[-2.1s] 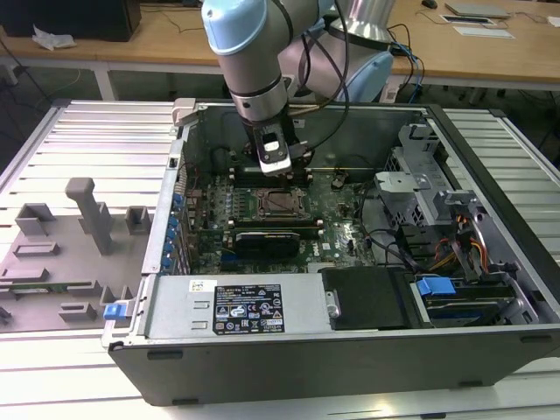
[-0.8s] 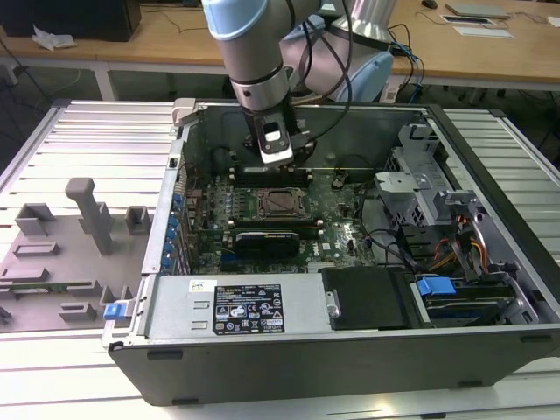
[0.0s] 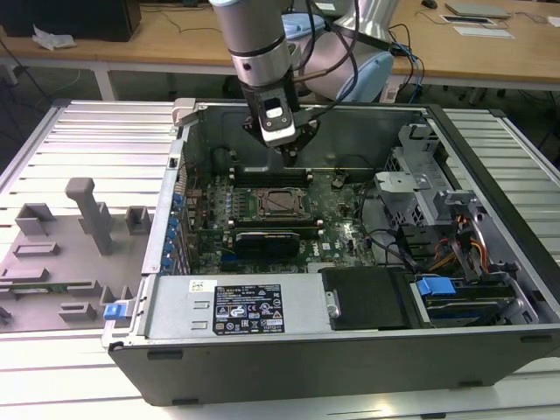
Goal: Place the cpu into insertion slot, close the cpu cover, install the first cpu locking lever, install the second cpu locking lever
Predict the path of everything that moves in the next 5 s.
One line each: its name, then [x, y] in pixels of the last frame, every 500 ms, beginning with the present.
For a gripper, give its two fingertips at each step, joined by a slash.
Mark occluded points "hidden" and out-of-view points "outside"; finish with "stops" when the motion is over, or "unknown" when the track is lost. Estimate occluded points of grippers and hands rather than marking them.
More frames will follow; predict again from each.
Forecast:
gripper: [291, 164]/[290, 164] [291, 161]/[291, 161] [283, 164]/[283, 163] [279, 165]/[278, 165] [277, 167]/[277, 166] [275, 168]/[275, 167] [272, 169]/[271, 169] [269, 174]/[268, 174] [276, 176]/[276, 176] [282, 176]/[281, 176] [283, 177]/[282, 177]

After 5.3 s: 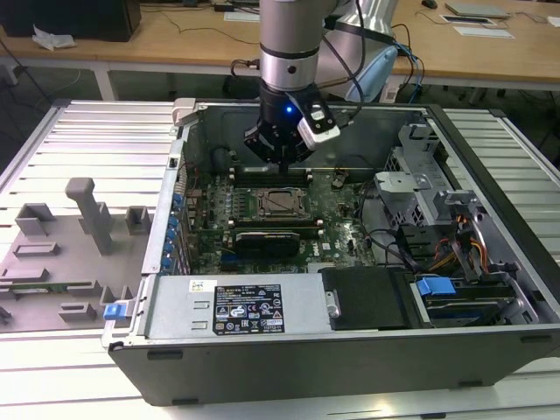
gripper: [282, 179]/[282, 179] [281, 188]/[280, 188] [282, 192]/[282, 192] [282, 192]/[282, 192] [282, 192]/[282, 192] [282, 192]/[282, 192] [283, 192]/[282, 192] [284, 203]/[284, 203] [281, 208]/[280, 208] [279, 209]/[278, 209] [274, 210]/[273, 210]

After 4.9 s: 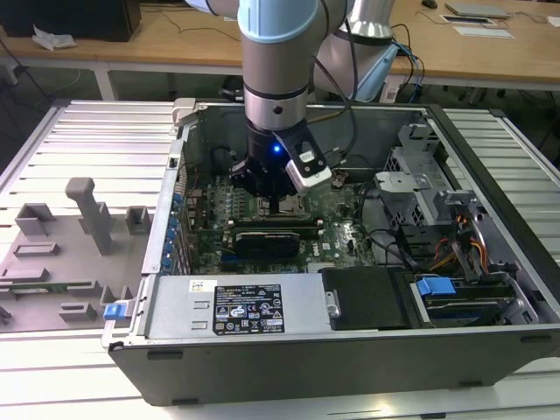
gripper: [275, 209]/[275, 209] [272, 212]/[272, 212] [271, 211]/[271, 211] [269, 211]/[269, 211] [267, 214]/[266, 214] [263, 213]/[262, 213] [258, 214]/[257, 214] stops

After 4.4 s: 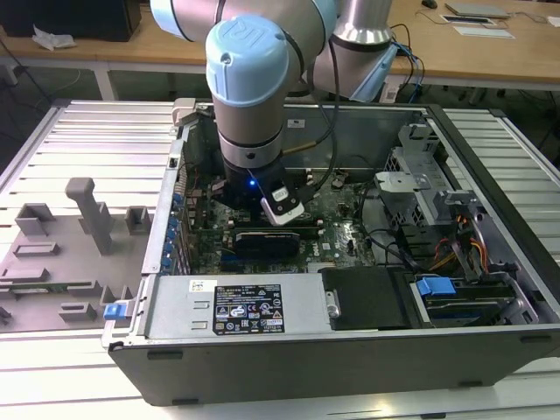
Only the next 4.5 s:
gripper: [256, 216]/[256, 216] [256, 217]/[255, 217] [256, 217]/[255, 217] [256, 212]/[256, 212] [258, 207]/[258, 207] [263, 207]/[262, 208] [272, 208]/[272, 208] [281, 203]/[281, 203] [284, 197]/[283, 197] [284, 196]/[283, 196]

